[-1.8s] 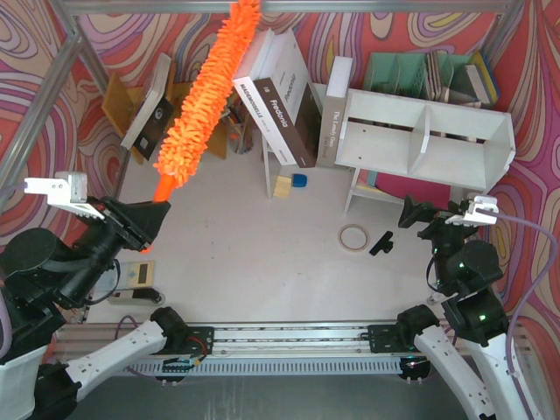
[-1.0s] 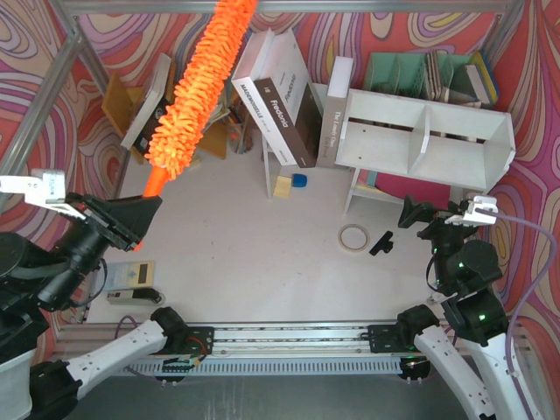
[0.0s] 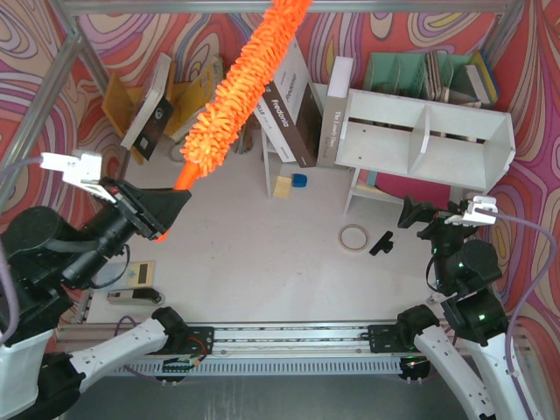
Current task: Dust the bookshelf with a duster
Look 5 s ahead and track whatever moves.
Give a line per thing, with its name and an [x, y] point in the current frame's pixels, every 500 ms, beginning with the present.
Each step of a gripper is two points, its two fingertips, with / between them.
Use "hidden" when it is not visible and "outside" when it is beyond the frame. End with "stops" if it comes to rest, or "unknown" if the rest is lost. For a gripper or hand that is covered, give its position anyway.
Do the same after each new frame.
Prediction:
orange fluffy duster: [234, 100] [241, 100] [252, 100] [252, 99] [256, 98] [287, 113] [294, 112] [299, 118] [301, 114] [328, 105] [328, 103]
robot's left gripper: [182, 190]/[189, 191] [187, 184]/[194, 185] [203, 186]/[210, 187] [217, 189]/[224, 190] [207, 182]/[213, 183] [234, 197]/[240, 197] [249, 198]/[257, 199] [247, 191]/[254, 191] [261, 196]/[269, 196] [269, 186]/[277, 188] [277, 189]/[286, 191]

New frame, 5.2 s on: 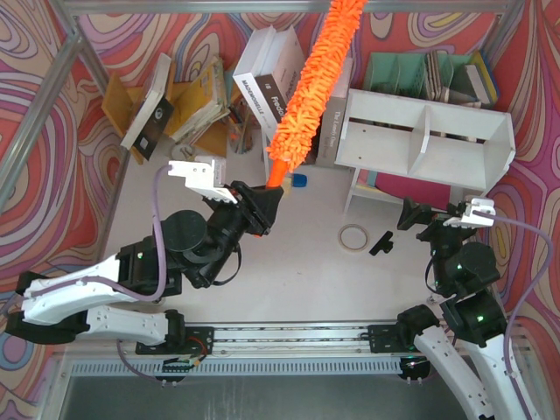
orange fluffy duster: [310, 100] [339, 102] [339, 97] [339, 93] [376, 127] [362, 132] [376, 146] [387, 164] [329, 174] [299, 194] [292, 205]
robot's left gripper: [271, 187]/[280, 188] [287, 190]/[298, 192] [278, 191]/[289, 193] [295, 171]/[308, 174] [334, 200]/[346, 204] [328, 202]/[339, 205] [354, 211]/[364, 215] [337, 226]/[347, 231] [271, 235]/[280, 240] [235, 250]/[244, 255] [221, 263]/[229, 268]

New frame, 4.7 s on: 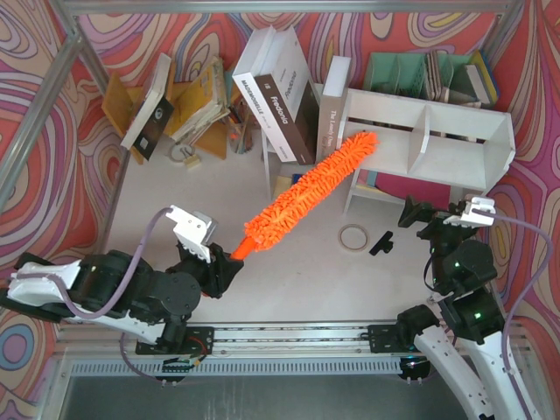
orange fluffy duster: [296, 201] [289, 208] [285, 213] [290, 203] [305, 212] [319, 225] [325, 225] [330, 224] [334, 223] [334, 225] [339, 218]
robot's left gripper: [233, 256]/[242, 261] [216, 265]/[224, 269] [219, 268]/[226, 274] [217, 255]/[224, 262] [226, 257]/[233, 265] [234, 268]/[241, 276] [249, 271]/[256, 278] [254, 268]/[261, 276] [260, 270]/[267, 278] [262, 270]/[269, 279] [239, 254]/[264, 277]
robot's right gripper: [411, 195]/[448, 201] [410, 194]/[447, 201] [411, 194]/[448, 201] [410, 194]/[447, 201] [410, 194]/[447, 201] [409, 194]/[446, 200] [405, 182]/[434, 200] [374, 189]/[389, 212] [366, 183]/[374, 201] [367, 185]/[368, 189] [369, 173]/[370, 177]

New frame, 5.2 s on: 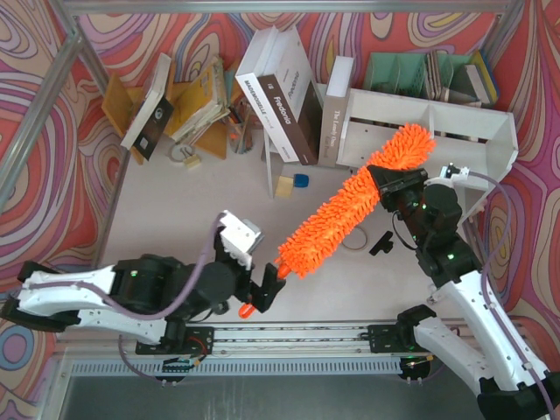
orange fluffy duster: [343, 213] [343, 208] [342, 211] [318, 213] [309, 217] [318, 238] [283, 235] [273, 223] [302, 214] [307, 212] [312, 213]
robot's left gripper: [254, 256]/[283, 279] [265, 266]/[288, 284] [281, 278]/[287, 283] [261, 267]/[268, 273] [246, 270]/[253, 277] [259, 280]/[265, 287] [232, 281]/[239, 287] [219, 273]/[227, 279] [268, 262]/[276, 267] [277, 260]/[286, 264] [277, 263]/[285, 267]
robot's right gripper: [371, 166]/[371, 170] [370, 161]/[370, 164] [368, 161]/[369, 164] [380, 142]/[386, 160] [412, 140]/[422, 159] [418, 147]/[431, 167] [420, 148]/[433, 168] [416, 150]/[430, 171] [416, 152]/[431, 174] [414, 155]/[434, 177] [418, 154]/[447, 173]

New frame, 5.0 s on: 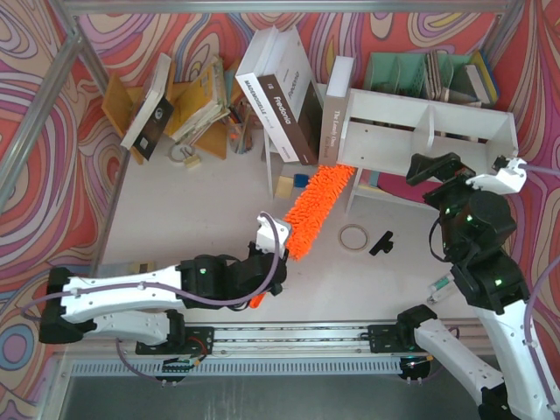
orange fluffy duster: [312, 213] [307, 211] [318, 211] [278, 205] [265, 203] [268, 202] [267, 201] [271, 203] [269, 200] [268, 203] [264, 196]
robot's left gripper: [277, 263]/[286, 267] [276, 259]/[285, 263] [283, 267]/[291, 271] [253, 256]/[262, 259] [236, 259]/[244, 260] [247, 267]/[256, 268] [244, 263]/[253, 264] [246, 256]/[255, 257] [246, 259]/[254, 260] [242, 259]/[251, 260] [242, 249]/[250, 250]
robot's right gripper: [418, 155]/[447, 173] [412, 170]/[447, 183] [414, 181]/[450, 193] [416, 183]/[451, 194] stops

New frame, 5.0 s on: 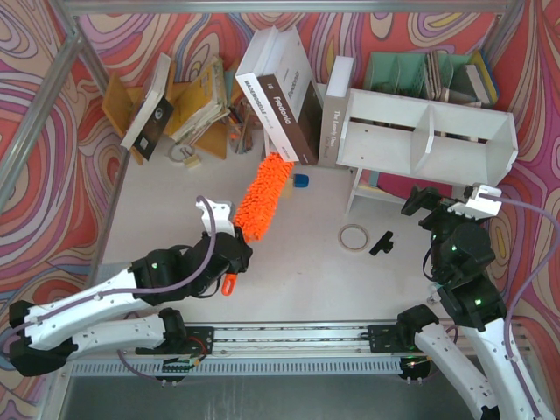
orange fluffy duster: [263, 196] [269, 206] [290, 203] [312, 200] [330, 199] [332, 204] [330, 208] [324, 211] [318, 213] [279, 225] [276, 245]
robot's left gripper: [242, 248]/[250, 249] [243, 264]/[251, 265] [248, 258]/[256, 258] [269, 244]/[277, 245] [303, 253]/[312, 255] [304, 266]/[312, 268] [300, 259]/[308, 262] [298, 262]/[305, 265] [282, 267]/[290, 270] [235, 272]/[242, 277] [218, 286]/[224, 292]

